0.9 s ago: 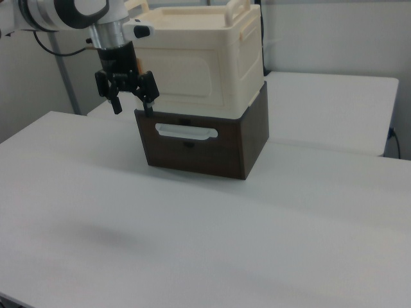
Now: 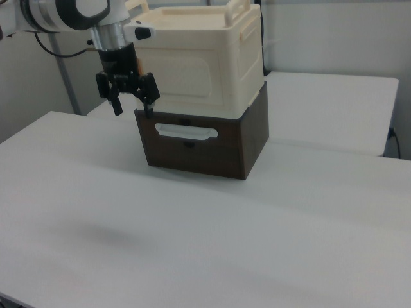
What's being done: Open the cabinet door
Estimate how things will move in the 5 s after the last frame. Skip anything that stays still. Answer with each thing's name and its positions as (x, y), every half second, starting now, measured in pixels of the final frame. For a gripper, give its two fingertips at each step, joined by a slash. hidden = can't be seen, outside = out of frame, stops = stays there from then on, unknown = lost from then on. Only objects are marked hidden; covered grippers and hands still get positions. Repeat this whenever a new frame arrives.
cream cabinet door with copper handle: (178, 76) (178, 76) (178, 76) (178, 76) (178, 76) (178, 76) (177, 77) (177, 77) (176, 78) (173, 86) (175, 93)
gripper: (150, 117)/(121, 114) (154, 111)/(125, 110) (156, 87)/(128, 86) (153, 70)/(127, 69) (148, 69)/(129, 69) (146, 73)/(136, 74) (144, 73)/(136, 73) (140, 73)/(136, 73) (136, 76)/(132, 77) (138, 92)/(121, 93) (122, 87)/(93, 88)

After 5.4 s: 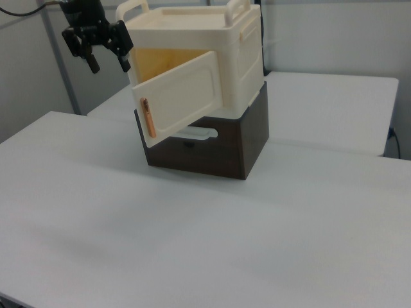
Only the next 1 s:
cream cabinet door with copper handle: (180, 98) (192, 100) (205, 103)
gripper: (127, 70)/(99, 72) (142, 79)/(115, 79) (167, 92)/(138, 92)

